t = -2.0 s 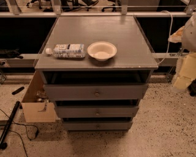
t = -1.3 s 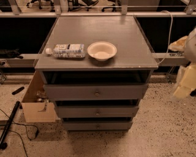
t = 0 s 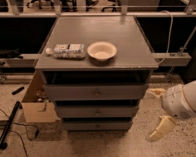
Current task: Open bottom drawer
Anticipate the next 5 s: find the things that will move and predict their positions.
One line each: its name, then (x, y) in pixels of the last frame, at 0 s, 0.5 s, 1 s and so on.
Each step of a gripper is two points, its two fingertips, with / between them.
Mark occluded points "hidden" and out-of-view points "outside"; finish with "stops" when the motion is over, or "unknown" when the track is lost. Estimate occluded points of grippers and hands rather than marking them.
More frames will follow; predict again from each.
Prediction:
robot gripper with yellow fingers: (147, 91)/(148, 140) (136, 102)/(137, 148) (131, 115)/(129, 154) (131, 121)/(127, 155) (133, 118)/(128, 150) (135, 115)/(129, 145) (137, 111)/(129, 139) (136, 114)/(127, 141) (132, 122)/(122, 146) (129, 123)/(119, 147) (125, 123)/(116, 147)

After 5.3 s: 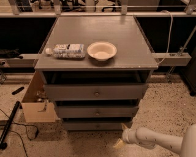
robot gripper with yellow fingers: (122, 124)/(114, 147) (120, 122)/(113, 145) (117, 120)/(111, 143) (116, 118)/(110, 141) (117, 117)/(111, 138) (118, 117)/(112, 135) (118, 117)/(112, 135) (115, 118)/(110, 136) (114, 118)/(110, 137) (112, 118)/(109, 134) (112, 118)/(110, 131)

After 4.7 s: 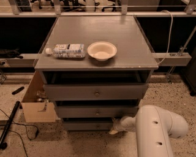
gray drawer with round knob: (97, 124) (97, 124) (97, 124) (97, 126) (97, 127) (97, 128) stops
robot gripper with yellow fingers: (112, 118)/(109, 133) (111, 118)/(110, 130) (111, 119)/(110, 128) (111, 122)/(110, 131) (111, 124)/(110, 132) (111, 125)/(110, 134) (111, 126)/(110, 134) (111, 126)/(110, 138) (113, 121)/(111, 144) (112, 125)/(111, 139) (112, 128)/(111, 139)

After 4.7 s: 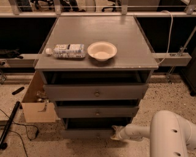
gray drawer with round knob: (97, 128) (97, 130) (97, 131) (96, 132) (96, 132) (96, 132) (96, 132) (96, 132) (96, 133) stops
robot gripper with yellow fingers: (112, 126)/(111, 138) (112, 129)/(111, 140) (112, 132)/(112, 142) (112, 134)/(112, 143) (112, 134)/(112, 143) (112, 134)/(112, 147) (113, 133)/(112, 151) (113, 133)/(112, 149) (113, 135)/(112, 147) (113, 137)/(112, 146) (112, 138)/(112, 146)

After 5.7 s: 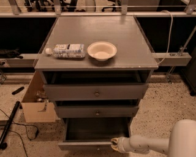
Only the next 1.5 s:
robot gripper with yellow fingers: (111, 140)/(111, 146) (111, 140)/(111, 146) (111, 140)/(111, 148) (113, 134)/(115, 155)

